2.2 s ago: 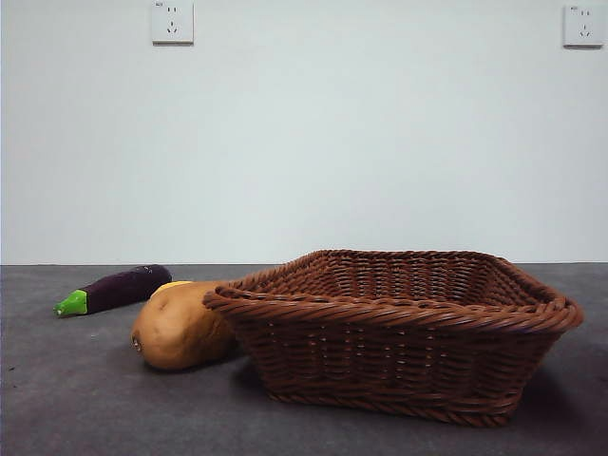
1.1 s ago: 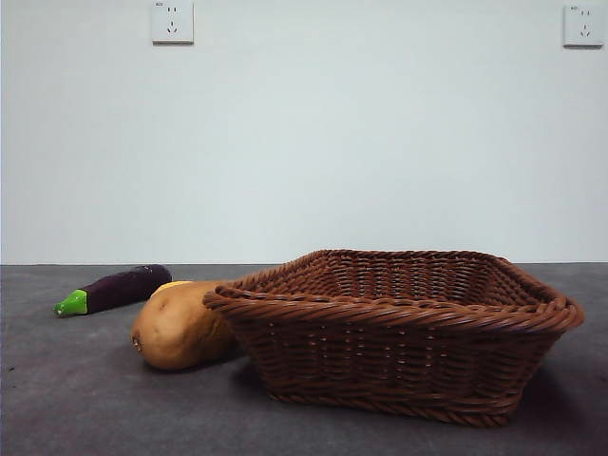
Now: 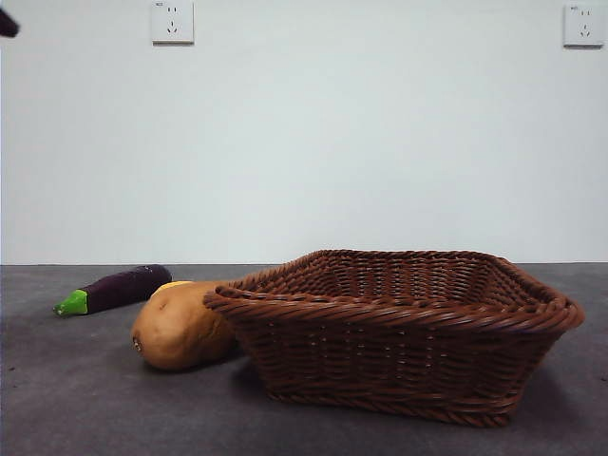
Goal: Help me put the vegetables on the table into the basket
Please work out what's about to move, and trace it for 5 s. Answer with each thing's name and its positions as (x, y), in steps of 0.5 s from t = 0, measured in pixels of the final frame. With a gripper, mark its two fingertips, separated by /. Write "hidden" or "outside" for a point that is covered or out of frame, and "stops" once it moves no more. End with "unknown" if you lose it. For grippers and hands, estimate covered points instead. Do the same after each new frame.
brown wicker basket: (393, 333) (393, 333) (393, 333) (393, 333) (427, 325) (502, 240) (530, 222) (541, 231) (540, 225) (513, 213) (519, 224)
yellow corn cob: (211, 299) (211, 299) (211, 299) (211, 299) (211, 299) (211, 299) (213, 298) (215, 295) (338, 83) (402, 145) (421, 195)
left gripper: (0, 62)/(17, 31) (0, 127)/(69, 98) (0, 185)/(96, 162) (0, 188)/(104, 166) (0, 186)/(111, 163) (121, 237)/(194, 219) (173, 269)/(218, 262) (194, 289)/(219, 295) (309, 84)/(347, 61) (370, 129)/(425, 108) (318, 150)/(395, 106)
right gripper: outside outside (500, 218)/(590, 264) (463, 286)/(554, 316) (485, 295)/(525, 293) (572, 202)/(587, 199) (602, 182)/(606, 180) (606, 190)/(606, 188) (606, 188)/(606, 186) (588, 174)/(604, 172) (588, 182)/(606, 180)

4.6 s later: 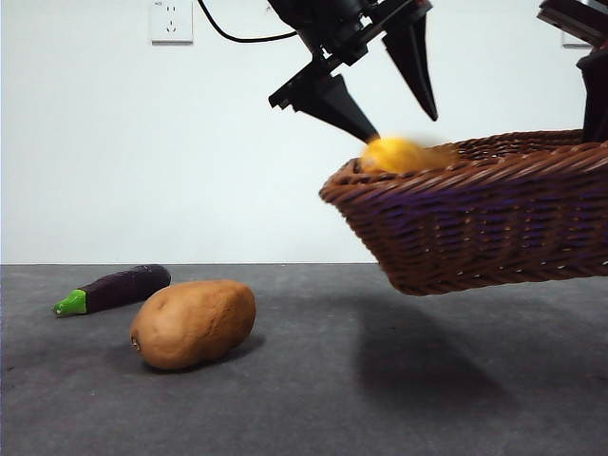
brown wicker basket: (507, 210) (522, 229) (525, 235) (526, 239) (526, 240) (526, 240) (506, 209) (500, 195) (500, 193) (500, 193) (500, 198)
yellow corn cob: (409, 162) (425, 205) (428, 221) (432, 225) (435, 226) (436, 226) hidden hidden hidden hidden hidden
brown potato: (193, 324) (193, 324) (193, 324) (193, 324) (183, 320) (209, 251) (351, 68) (448, 81) (489, 120) (516, 147) (507, 155)
left gripper: (376, 140)/(435, 120) (301, 153)/(384, 103) (213, 215)/(285, 201) (172, 265)/(238, 269) (160, 296)/(221, 312) (188, 246)/(251, 246) (326, 84)/(392, 48) (399, 102)/(506, 23) (239, 158)/(334, 114) (79, 216)/(151, 217) (109, 276)/(159, 279)
right gripper: (581, 171)/(602, 169) (590, 185)/(606, 183) (593, 189)/(606, 187) (595, 190)/(606, 188) (596, 191)/(606, 189) (596, 191)/(606, 189) (574, 167)/(592, 166) (568, 157)/(589, 155) (570, 155)/(591, 153) (572, 155)/(592, 153) (565, 159)/(586, 157)

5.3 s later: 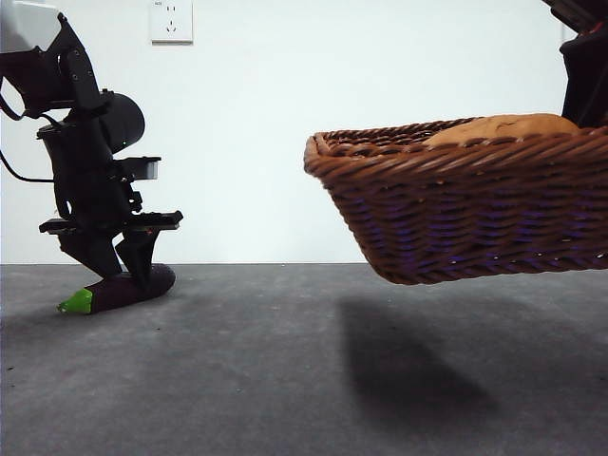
brown wicker basket: (500, 197) (505, 210) (501, 208) (504, 216) (500, 236) (484, 262) (482, 284) (487, 291) stops
yellow corn cob: hidden (404, 193) (401, 191) hidden (408, 222) (404, 252) (412, 273) (418, 276) stops
brown potato: (502, 158) (511, 175) (505, 169) (515, 176) (506, 209) (476, 248) (478, 270) (485, 276) stops
purple eggplant with green stem: (120, 289) (203, 84) (354, 48) (449, 126) (485, 194) (466, 231) (459, 252) hidden hidden hidden hidden
left gripper: (118, 284)/(143, 289) (189, 83)/(226, 76) (338, 44)/(383, 28) (380, 72)/(433, 46) (343, 41)/(404, 0) outside outside outside outside outside outside
right gripper: (562, 158)/(583, 156) (572, 167)/(593, 165) (571, 166)/(592, 164) (575, 170)/(596, 168) (561, 194)/(580, 191) (525, 232)/(541, 229) (511, 251)/(547, 257) (507, 251)/(569, 268) outside outside outside

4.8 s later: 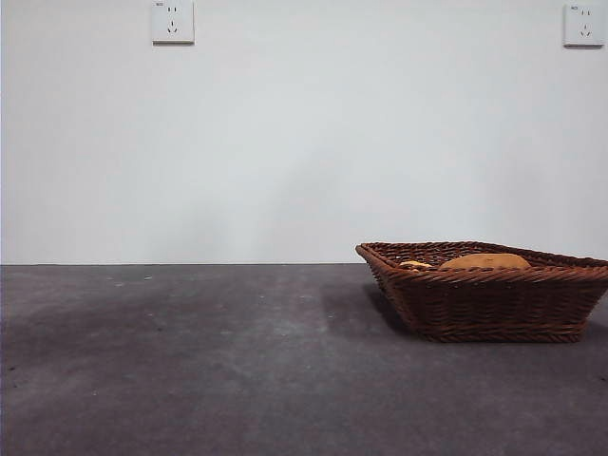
right gripper: outside outside (589, 41)/(606, 61) (570, 25)/(606, 52) outside outside outside outside outside outside outside

